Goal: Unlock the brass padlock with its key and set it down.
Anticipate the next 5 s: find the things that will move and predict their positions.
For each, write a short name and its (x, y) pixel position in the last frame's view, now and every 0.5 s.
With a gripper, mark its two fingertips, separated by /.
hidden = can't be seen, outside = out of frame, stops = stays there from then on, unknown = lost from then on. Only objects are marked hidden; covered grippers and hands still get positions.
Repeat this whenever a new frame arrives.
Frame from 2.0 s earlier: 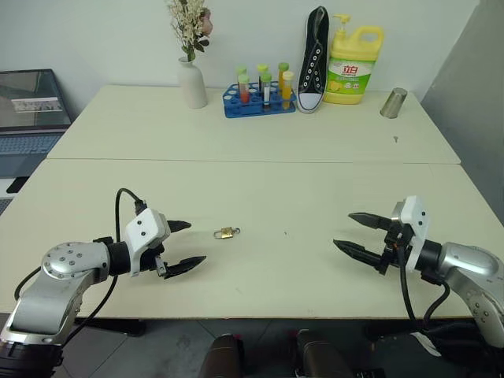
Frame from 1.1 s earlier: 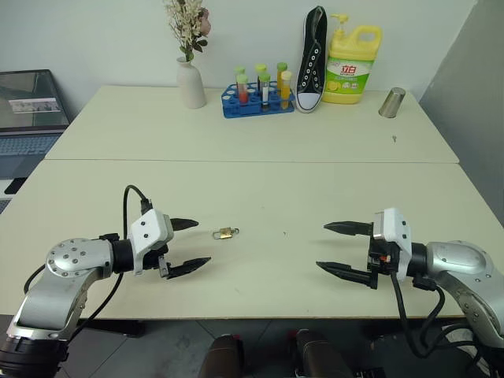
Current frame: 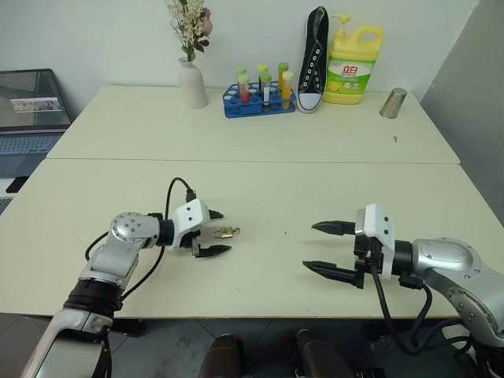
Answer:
brass padlock: (224, 233) (225, 233) (273, 235) (293, 220) (296, 213) stops
small metal key: (236, 231) (238, 232) (287, 235) (307, 221) (310, 213) (308, 208) stops
left gripper: (224, 216)/(232, 247) (230, 228)/(232, 239) (278, 230)/(279, 243) (299, 214)/(297, 227) (303, 205)/(300, 218) stops
right gripper: (311, 227)/(302, 262) (310, 227)/(300, 262) (341, 237)/(326, 269) (343, 226)/(328, 253) (326, 205)/(314, 230) (314, 200)/(305, 223) (308, 207)/(305, 214) (306, 209)/(304, 217) (305, 210)/(302, 224) (306, 208)/(304, 218) (305, 209)/(304, 212)

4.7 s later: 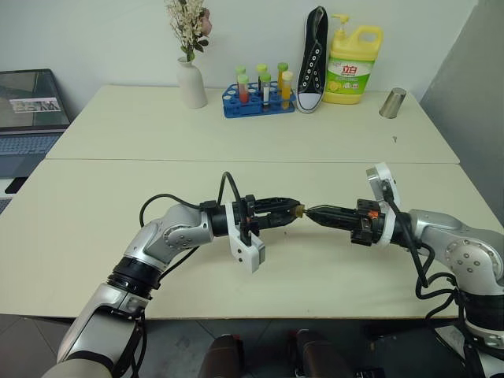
brass padlock: (295, 210) (294, 210) (293, 210) (292, 209) (291, 210) (291, 211) (292, 212) (295, 210) (299, 207) (303, 204) (303, 203)
small metal key: (308, 211) (307, 210) (306, 210) (306, 209) (305, 211) (306, 213) (306, 213) (308, 211) (313, 209) (318, 206) (318, 205)
left gripper: (301, 203)/(298, 217) (300, 203)/(297, 216) (299, 202)/(295, 215) (298, 202)/(295, 215) (297, 202)/(294, 216) (298, 204)/(294, 217) (298, 205)/(295, 218) (296, 200)/(294, 210) (292, 190)/(291, 197) (287, 181)/(289, 184) (294, 193)/(295, 196)
right gripper: (306, 209)/(305, 213) (305, 209)/(304, 212) (304, 209)/(303, 211) (302, 209)/(302, 210) (306, 205)/(299, 218) (302, 200)/(290, 220) (297, 205)/(289, 215) (298, 205)/(292, 212) (303, 202)/(298, 210) (308, 199)/(304, 208) (308, 198)/(304, 207)

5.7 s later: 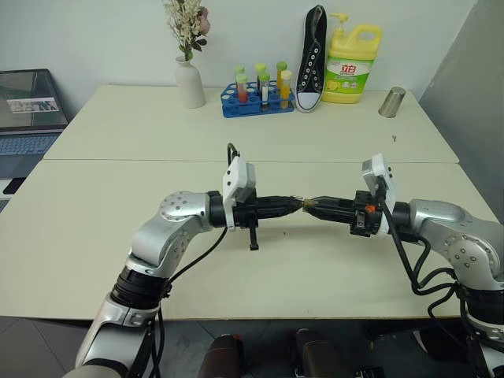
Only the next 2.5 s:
brass padlock: (305, 203) (306, 204) (306, 205) (301, 218) (300, 236) (298, 250)
small metal key: (320, 206) (320, 208) (320, 210) (315, 225) (312, 243) (310, 257)
left gripper: (302, 201)/(303, 205) (303, 197)/(304, 201) (275, 196)/(277, 210) (265, 204)/(265, 237) (267, 213)/(265, 253) (265, 222)/(264, 267)
right gripper: (310, 199)/(306, 209) (310, 200)/(306, 209) (311, 203)/(306, 211) (308, 219)/(304, 225) (308, 238)/(305, 243) (335, 246)/(320, 263)

